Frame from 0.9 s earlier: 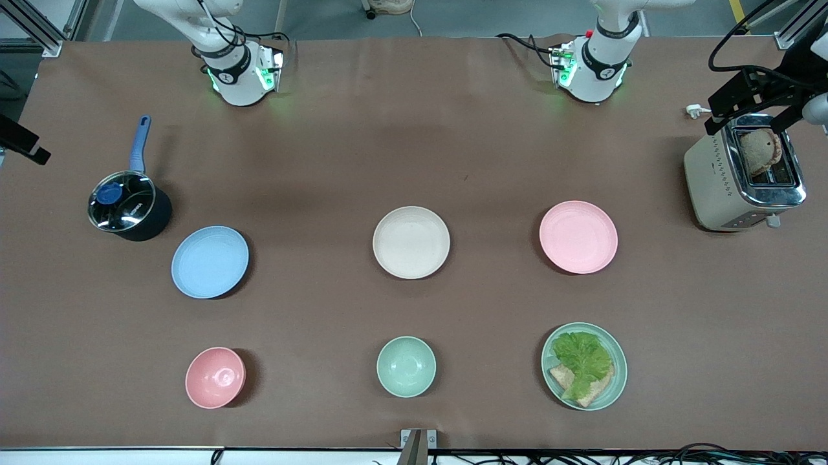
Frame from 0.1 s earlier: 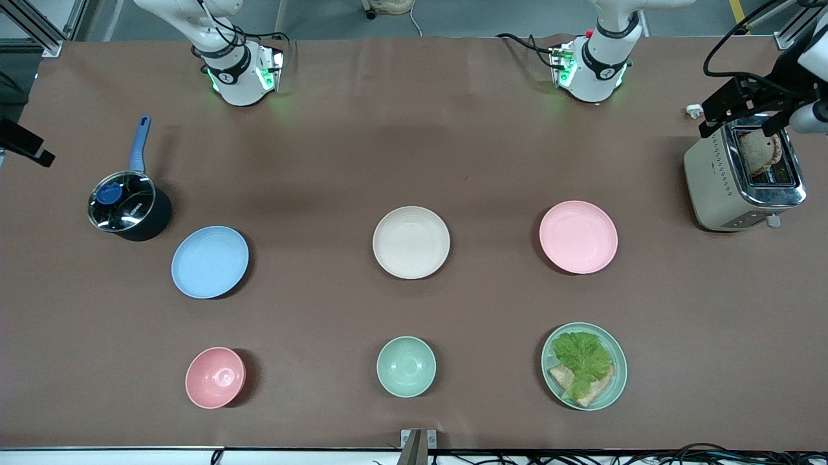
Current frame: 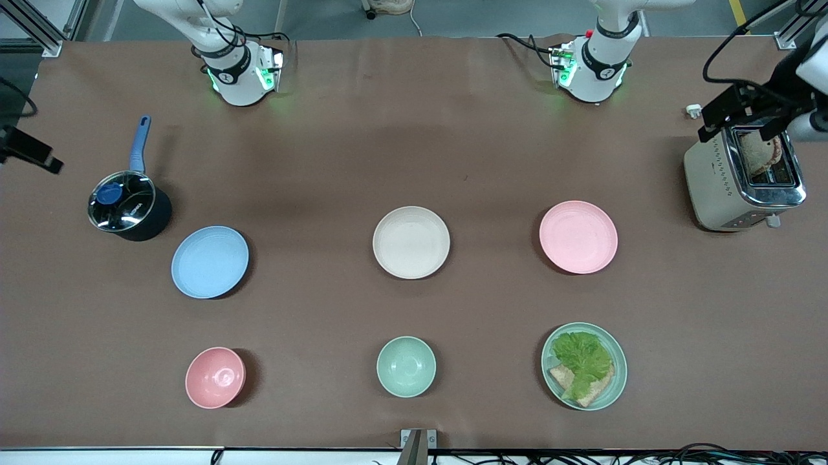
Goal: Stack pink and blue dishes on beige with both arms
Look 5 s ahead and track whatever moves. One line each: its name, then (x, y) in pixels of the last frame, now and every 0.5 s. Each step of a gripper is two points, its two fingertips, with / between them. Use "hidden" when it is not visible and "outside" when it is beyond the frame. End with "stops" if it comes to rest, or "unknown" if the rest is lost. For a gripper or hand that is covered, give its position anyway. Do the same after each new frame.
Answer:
blue plate: (210, 262) (210, 262) (210, 262) (210, 262) (202, 263) (182, 267) (177, 273) (218, 278) (268, 271) (324, 248) (375, 234)
pink plate: (578, 236) (578, 236) (578, 236) (578, 236) (574, 237) (562, 237) (517, 231) (447, 236) (413, 240) stops
robot's left gripper: (703, 137)/(759, 136) (684, 195)/(729, 197) (635, 215)/(668, 222) (611, 231)/(637, 235) (608, 236)/(623, 237) (607, 243)/(608, 243) (553, 228)/(554, 228) (468, 228)/(469, 228) (448, 239)/(450, 239) (441, 241)/(463, 241) (532, 230)/(575, 229)
robot's right gripper: (9, 159)/(59, 169) (88, 230)/(124, 234) (144, 260)/(169, 257) (174, 261)/(192, 257) (183, 259)/(187, 258) (157, 262)/(158, 262) (141, 264)/(143, 264) (178, 262)/(180, 262) (232, 264)/(233, 264) (294, 230)/(296, 230) (342, 226)/(344, 226)

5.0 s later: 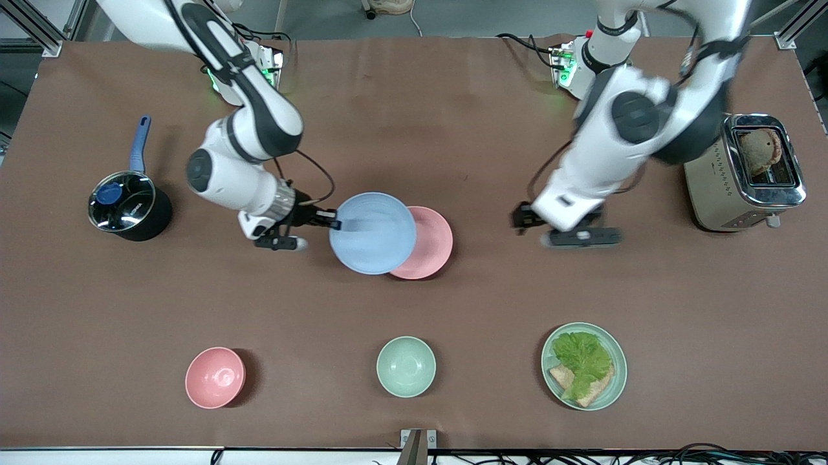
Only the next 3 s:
blue plate: (373, 234) (405, 233) (409, 237) stops
robot's left gripper: (521, 231)/(563, 230) (650, 206)/(701, 207) (721, 158)/(780, 160) (747, 127)/(812, 128) (731, 137)/(793, 136) (724, 139)/(784, 137) (714, 137)/(771, 138)
robot's right gripper: (338, 226)/(339, 226) (370, 226)/(372, 226) (371, 228)/(375, 228) (342, 239)/(367, 239) (231, 268)/(260, 270) (116, 255)/(152, 258) (33, 198)/(80, 202)

